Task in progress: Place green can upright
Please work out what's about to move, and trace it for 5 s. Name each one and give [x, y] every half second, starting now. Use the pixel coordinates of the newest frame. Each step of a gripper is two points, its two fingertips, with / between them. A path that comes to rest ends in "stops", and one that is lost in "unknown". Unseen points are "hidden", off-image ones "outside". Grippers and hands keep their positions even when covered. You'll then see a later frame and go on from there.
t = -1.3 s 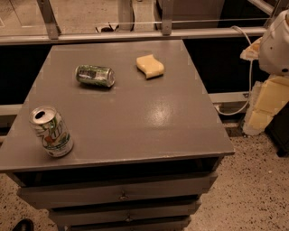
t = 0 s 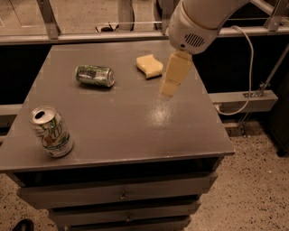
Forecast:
green can: [95, 76] [95, 76] [95, 76] [95, 76] [95, 76] [95, 76] [95, 76] [95, 76] [95, 76] [96, 70] [98, 60]
robot gripper: [164, 98]/[167, 32] [156, 94]/[162, 29] [135, 88]/[144, 31] [107, 82]/[119, 34] [80, 75]/[93, 38] [77, 84]/[88, 50] [77, 90]/[87, 58] [79, 91]/[88, 61] [84, 88]/[89, 71] [85, 80]/[91, 65] [86, 69]/[92, 55]

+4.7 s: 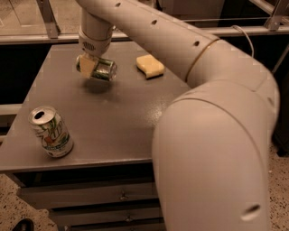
green can: [97, 68] [99, 56] [98, 53] [106, 54] [120, 63] [121, 64] [124, 69] [129, 76] [134, 84] [136, 85] [136, 86]
robot gripper: [86, 78]/[91, 63] [86, 64]/[92, 51] [83, 59]/[89, 46] [92, 59]/[99, 46] [107, 68]/[114, 54] [108, 68]/[115, 54] [112, 72]/[119, 59] [117, 78]/[124, 65] [122, 84]/[129, 71] [126, 86]/[133, 72] [124, 88]/[135, 71]

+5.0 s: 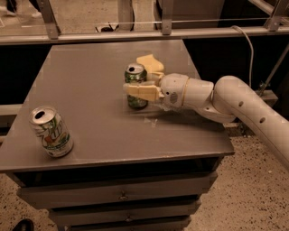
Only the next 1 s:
robot gripper: [124, 88]/[135, 71] [140, 99]/[157, 70] [165, 105]/[188, 67]

